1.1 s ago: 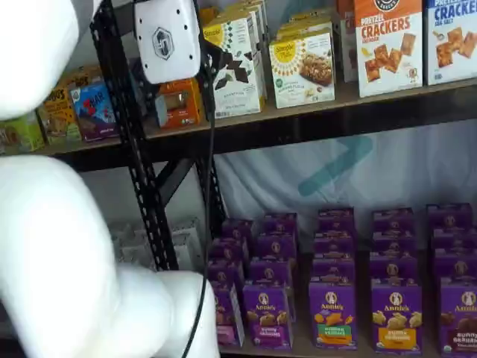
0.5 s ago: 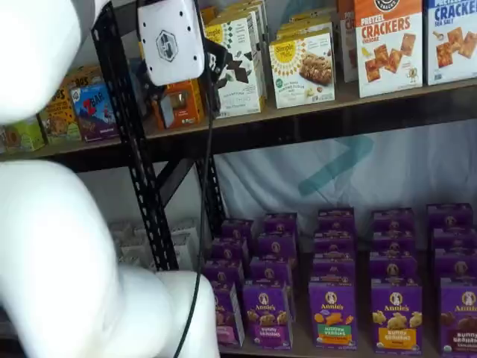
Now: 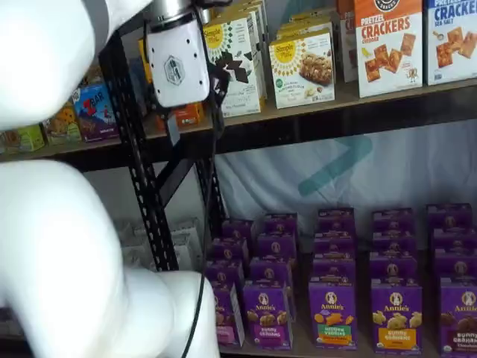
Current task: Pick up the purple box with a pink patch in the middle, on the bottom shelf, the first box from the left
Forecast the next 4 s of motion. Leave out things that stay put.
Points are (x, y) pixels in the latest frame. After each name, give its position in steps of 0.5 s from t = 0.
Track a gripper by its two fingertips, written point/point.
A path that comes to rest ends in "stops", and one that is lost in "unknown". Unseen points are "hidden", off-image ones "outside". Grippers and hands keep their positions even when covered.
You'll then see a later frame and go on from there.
gripper: (176, 139)/(216, 133) (183, 178)/(221, 175) (188, 212)/(224, 210) (192, 252)/(225, 252) (196, 280)/(228, 281) (202, 299)/(233, 300) (209, 311)/(239, 313) (211, 315)/(240, 317) (214, 306)/(241, 307)

